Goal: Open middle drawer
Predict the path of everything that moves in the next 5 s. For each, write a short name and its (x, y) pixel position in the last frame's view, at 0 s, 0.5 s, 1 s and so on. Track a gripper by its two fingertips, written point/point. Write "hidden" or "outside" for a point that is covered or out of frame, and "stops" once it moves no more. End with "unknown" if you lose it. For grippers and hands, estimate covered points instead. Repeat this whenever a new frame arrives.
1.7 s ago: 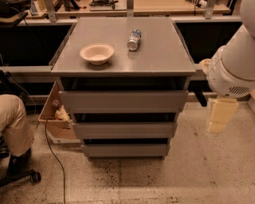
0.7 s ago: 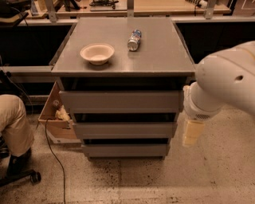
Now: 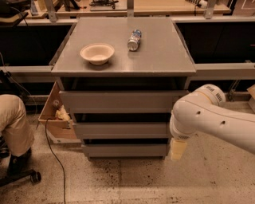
robot gripper: (175, 160)/(173, 118) (176, 160)/(174, 118) (172, 164)/(171, 125) (164, 168)/(166, 132) (157, 165)/(161, 132) (153, 157)/(158, 126) (149, 150)/(156, 120) (149, 142)/(155, 122) (150, 135)/(155, 125) (149, 143)/(153, 127) (148, 152)/(152, 130)

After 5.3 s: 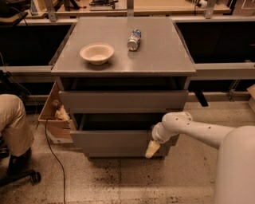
grey drawer: (125, 131) (125, 135) (125, 141) (125, 145) (125, 145) (125, 145) (125, 145) (125, 145) (125, 145) (125, 145) (125, 148)
robot gripper: (147, 157)/(151, 131) (148, 160)/(150, 139) (148, 161)/(148, 150) (153, 178)/(150, 154) (159, 185)/(154, 153) (161, 183)/(156, 151) (158, 171)/(155, 147) (153, 157)/(152, 146) (150, 147)/(150, 144) (149, 152)/(150, 149) (150, 159)/(150, 156)

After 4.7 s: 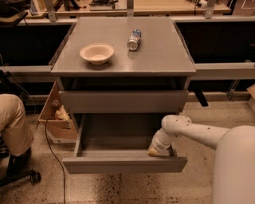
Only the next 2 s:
grey drawer: (125, 145) (125, 149) (125, 153) (125, 159) (125, 163)
robot gripper: (149, 154)/(149, 151) (151, 161)/(151, 158) (152, 169)/(153, 165) (152, 177)/(152, 173) (153, 178)/(152, 175)

